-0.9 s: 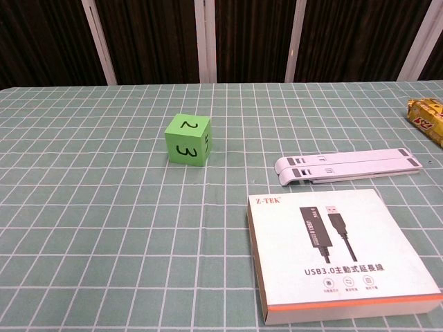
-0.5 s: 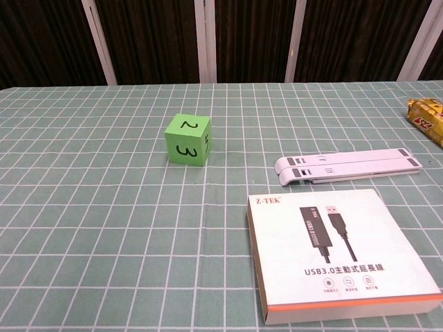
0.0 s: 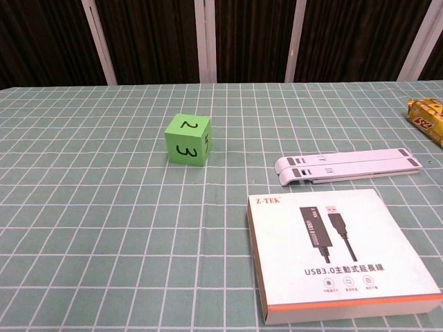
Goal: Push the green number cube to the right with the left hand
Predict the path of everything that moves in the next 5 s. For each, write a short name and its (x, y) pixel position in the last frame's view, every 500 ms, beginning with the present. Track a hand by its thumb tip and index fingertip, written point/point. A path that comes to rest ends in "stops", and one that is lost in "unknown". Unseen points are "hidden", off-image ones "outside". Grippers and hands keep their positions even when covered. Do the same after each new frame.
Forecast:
green number cube: (188, 140) (188, 140) (188, 140) (188, 140) (188, 140) (203, 141) (214, 143) (224, 143) (229, 144) stops
five-fingered robot hand: outside outside (25, 98)/(54, 85) (96, 132)/(120, 117) (143, 147)/(163, 131) (162, 153)/(181, 137) (179, 161)/(199, 146) (202, 158)/(221, 141) (223, 152)/(242, 133) (189, 97)/(210, 84) (166, 99)/(186, 82)

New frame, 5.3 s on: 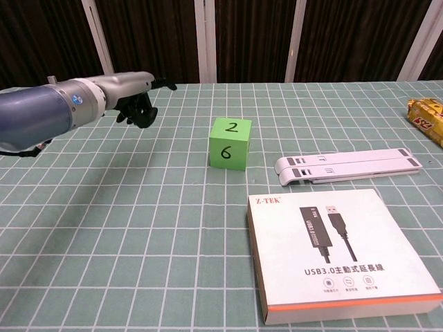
green number cube: (230, 144) (230, 144) (230, 144) (233, 145) (235, 148) (238, 151) (239, 156) (242, 161) (244, 165) stops
five-fingered robot hand: (156, 111)/(175, 89) (172, 128)/(190, 116) (193, 128)/(212, 117) (203, 133)/(222, 122) (201, 138)/(221, 128) (195, 142)/(218, 135) (189, 151)/(215, 145) (187, 164)/(216, 160) (186, 173)/(217, 172) (136, 116)/(168, 113) outside

